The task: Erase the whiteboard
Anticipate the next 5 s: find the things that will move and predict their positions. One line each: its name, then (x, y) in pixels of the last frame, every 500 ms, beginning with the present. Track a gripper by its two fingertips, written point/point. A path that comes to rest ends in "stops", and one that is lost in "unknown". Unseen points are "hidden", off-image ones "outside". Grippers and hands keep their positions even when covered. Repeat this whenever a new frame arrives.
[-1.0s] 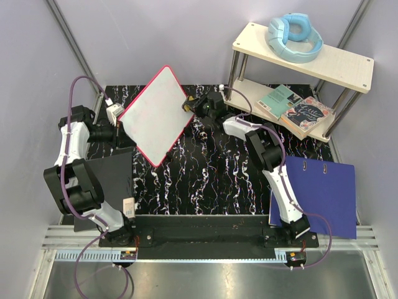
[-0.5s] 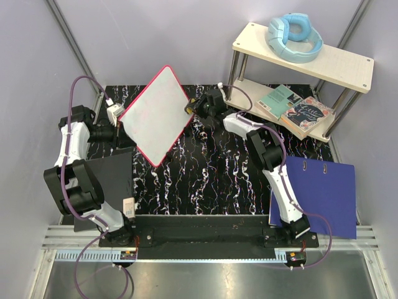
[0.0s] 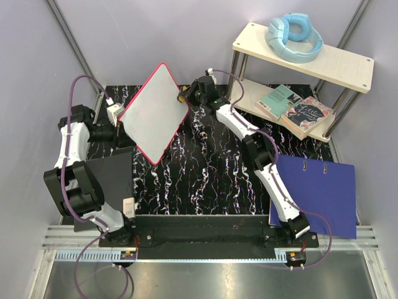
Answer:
yellow and black eraser: (182, 95) (176, 86) (171, 86) (179, 109) (185, 119) (197, 132) (203, 138) stops
robot's left gripper: (136, 144)/(136, 144) (136, 144)/(136, 144) (136, 144)/(136, 144) (136, 144)/(136, 144) (133, 144)/(134, 144) (132, 143)/(132, 143) (131, 142)/(131, 142) (130, 140)/(130, 141) (129, 140)/(129, 140) (127, 149)/(129, 149) (126, 154)/(129, 155)
robot's right gripper: (180, 95)/(182, 97) (169, 81)/(171, 83) (168, 87)/(170, 89) (176, 110)/(179, 112) (183, 121)/(186, 122) (196, 133)/(199, 134) (203, 139)/(207, 140) (197, 138)/(209, 139) stops

